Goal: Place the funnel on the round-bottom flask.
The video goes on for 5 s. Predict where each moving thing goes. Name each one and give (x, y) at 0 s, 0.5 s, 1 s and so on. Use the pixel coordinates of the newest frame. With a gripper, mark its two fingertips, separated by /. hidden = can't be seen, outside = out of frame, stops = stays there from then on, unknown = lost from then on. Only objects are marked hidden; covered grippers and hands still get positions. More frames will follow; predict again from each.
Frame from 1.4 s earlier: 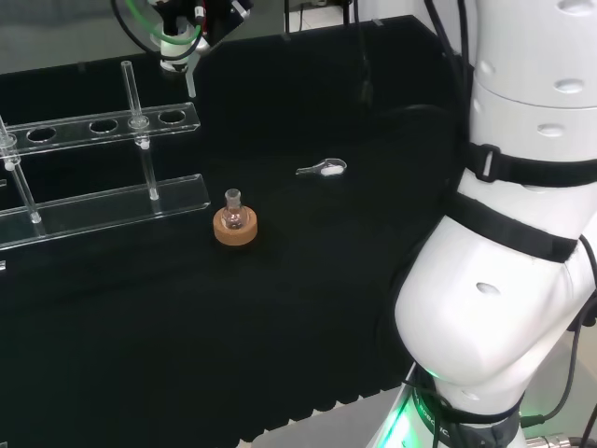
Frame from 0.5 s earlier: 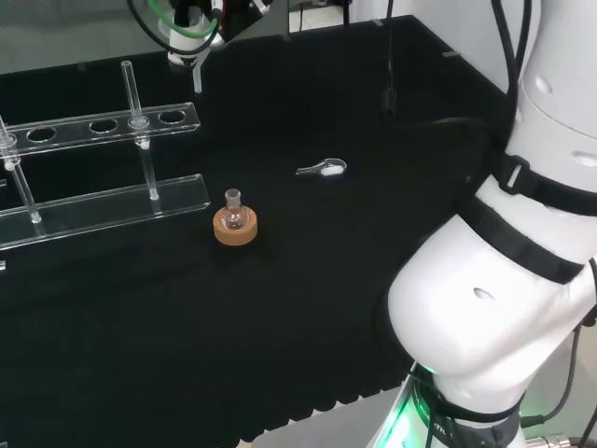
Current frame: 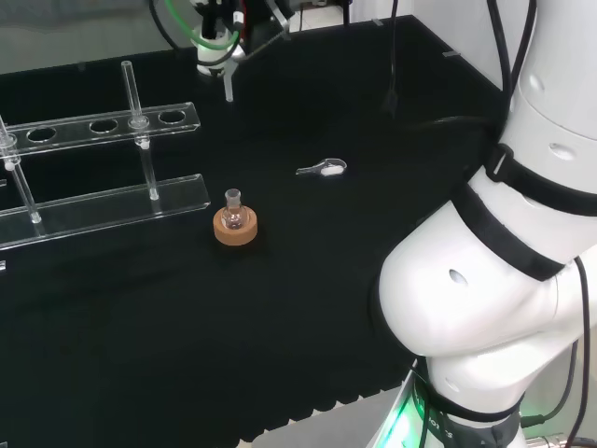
translucent plastic funnel: (218, 57) (192, 63) (165, 69) (165, 87) (205, 122) hidden hidden hidden hidden hidden hidden
robot gripper: (211, 70)/(238, 53) (185, 79)/(217, 63) (160, 88)/(196, 72) (160, 106)/(196, 90) (197, 139)/(229, 120) (212, 156)/(242, 136) (214, 165)/(243, 146) stops

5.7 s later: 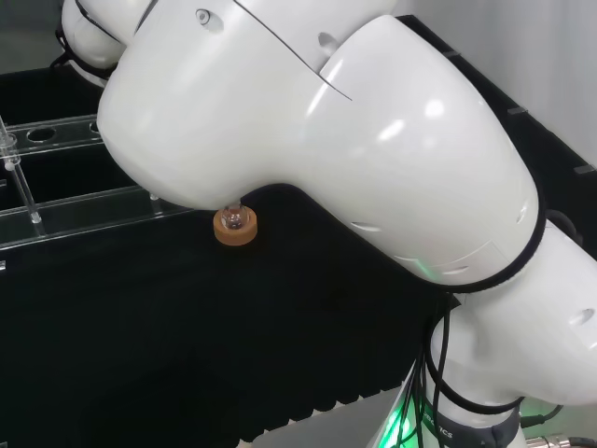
robot gripper: (217, 168)/(247, 148) (216, 170)/(246, 150) (216, 172)/(246, 152) (216, 174)/(246, 155) (216, 176)/(245, 158) (216, 179)/(245, 160) (217, 182)/(245, 163) (217, 184)/(246, 165) stops

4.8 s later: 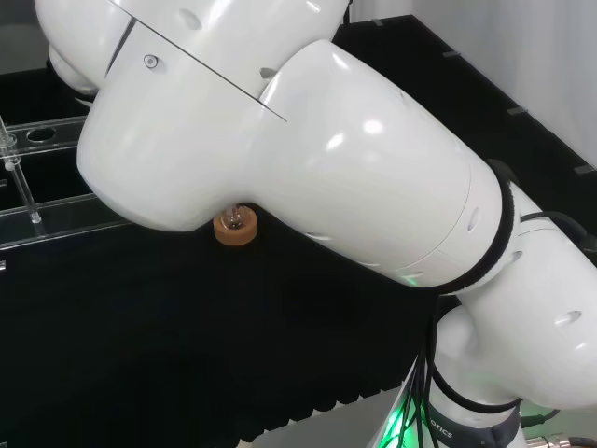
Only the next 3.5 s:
robot gripper: (216, 188)/(245, 169) (217, 189)/(247, 170) (215, 191)/(250, 170) (209, 194)/(257, 167) (206, 186)/(262, 155) (210, 165)/(266, 135) (217, 133)/(275, 103) (235, 92)/(295, 62)

